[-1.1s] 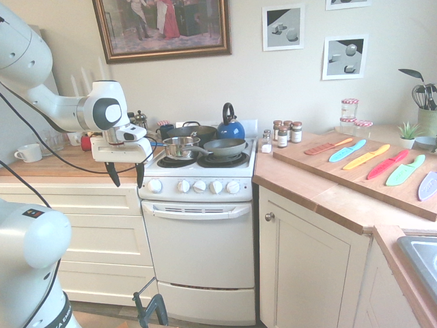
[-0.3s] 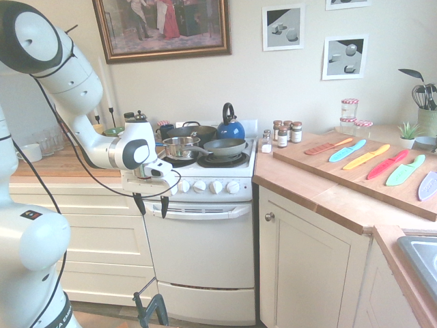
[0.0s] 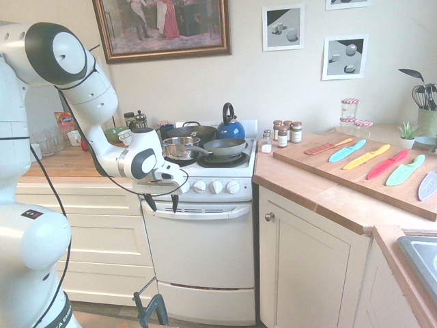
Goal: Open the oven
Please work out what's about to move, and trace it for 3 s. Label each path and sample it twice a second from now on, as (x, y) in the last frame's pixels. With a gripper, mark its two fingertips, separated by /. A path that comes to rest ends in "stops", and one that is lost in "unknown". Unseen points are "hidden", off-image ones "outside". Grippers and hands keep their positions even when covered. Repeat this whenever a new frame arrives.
white oven door: (201, 243) (201, 243) (201, 243) (201, 243) (201, 243) (198, 249) (195, 258)
robot gripper: (155, 211)/(175, 213) (159, 206)/(178, 206) (159, 212)/(178, 212) (163, 212)/(182, 212) (168, 212)/(187, 213) (175, 232)/(195, 233) (182, 259)/(203, 258)

